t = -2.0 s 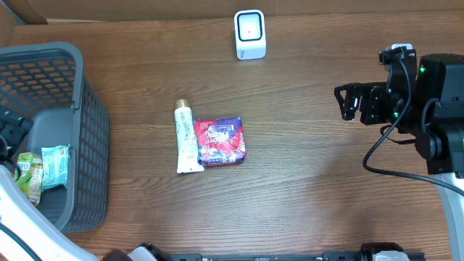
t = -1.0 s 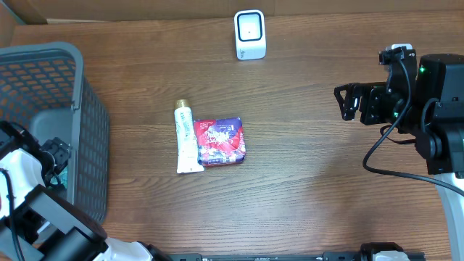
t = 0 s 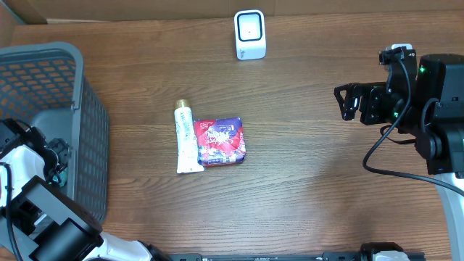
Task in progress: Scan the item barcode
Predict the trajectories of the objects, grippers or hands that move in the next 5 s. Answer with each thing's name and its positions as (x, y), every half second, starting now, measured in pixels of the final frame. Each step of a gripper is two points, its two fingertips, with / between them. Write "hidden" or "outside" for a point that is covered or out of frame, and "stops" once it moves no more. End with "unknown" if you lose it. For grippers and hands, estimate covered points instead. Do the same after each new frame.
teal wipes packet: (57, 163) (57, 163) (58, 160) (59, 154) (58, 153) (58, 153) (60, 154) (66, 147) (91, 132) (116, 118) (139, 112)
robot's left gripper: (55, 170)/(72, 155) (53, 171)/(67, 160) (59, 164)/(59, 164) (49, 137)/(49, 137) (33, 151)/(64, 127) (46, 165)/(73, 141) (63, 172)/(78, 157) (64, 159)/(65, 158) (27, 98)/(28, 98) (97, 81)/(99, 80) (140, 129)/(141, 128)

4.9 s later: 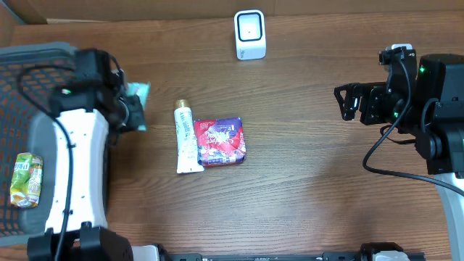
teal wipes packet: (136, 106) (153, 137) (155, 141) stops
robot's left gripper: (135, 123)/(137, 122) (138, 150)/(157, 146) (129, 135)/(153, 130) (102, 112)/(134, 102) (31, 115)/(67, 93) (13, 153)/(41, 127) (23, 163)/(52, 141) (16, 167)/(53, 151) (18, 178)/(53, 163) (17, 180)/(52, 169) (22, 180)/(49, 172)

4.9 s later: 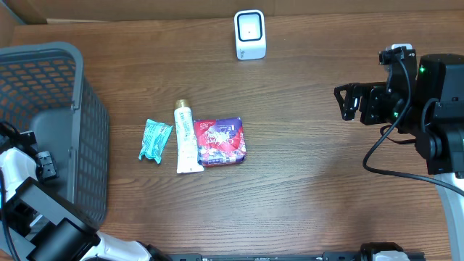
green and yellow pouch: hidden hidden hidden (35, 178) (41, 169) (48, 159) (49, 149) (34, 103) (69, 51) (156, 88) (170, 128)
robot's left gripper: (23, 180)/(49, 172) (13, 173)/(45, 166) (6, 178)/(39, 173) (28, 180)/(34, 179) (45, 168)/(45, 168) (29, 161)/(65, 143) (69, 163)/(70, 162) (14, 114)/(15, 113) (100, 69)/(101, 69) (161, 113)/(162, 113) (167, 141)/(186, 137)

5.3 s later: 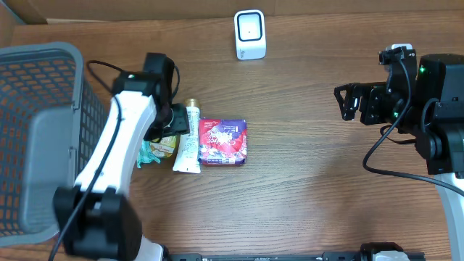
grey plastic basket: (49, 142) (49, 142) (46, 142) (43, 141) stops
robot's left gripper: (162, 136)/(184, 131) (138, 170)/(169, 157) (97, 188)/(133, 164) (77, 164)/(116, 150) (118, 128)/(156, 127) (156, 102)/(196, 106) (167, 121)/(204, 116) (150, 122)/(188, 111) (125, 119)/(169, 109) (92, 174)/(144, 165) (93, 197)/(144, 188)

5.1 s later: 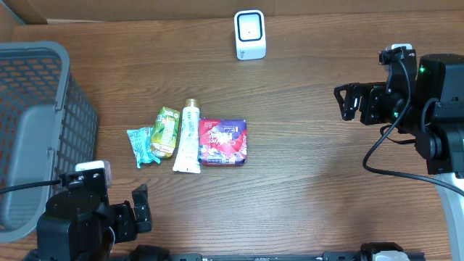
robot's left gripper: (93, 197)/(144, 188) (91, 199)/(142, 190) (83, 233)/(133, 217) (84, 235)/(133, 219) (102, 194)/(153, 195) (123, 179)/(170, 186) (146, 148)/(188, 161) (155, 148)/(193, 158) (143, 153)/(181, 154) stops

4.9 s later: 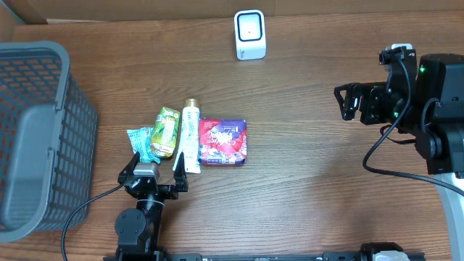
robot's right gripper: (338, 91)/(378, 87) (338, 91)/(378, 87) (338, 91)/(378, 87) (338, 91)/(378, 87) (338, 91)/(378, 87) (338, 91)/(378, 87) (338, 91)/(378, 87) (338, 84)/(377, 79) (310, 89)/(339, 90) (249, 123)/(271, 126) (234, 134)/(251, 136)

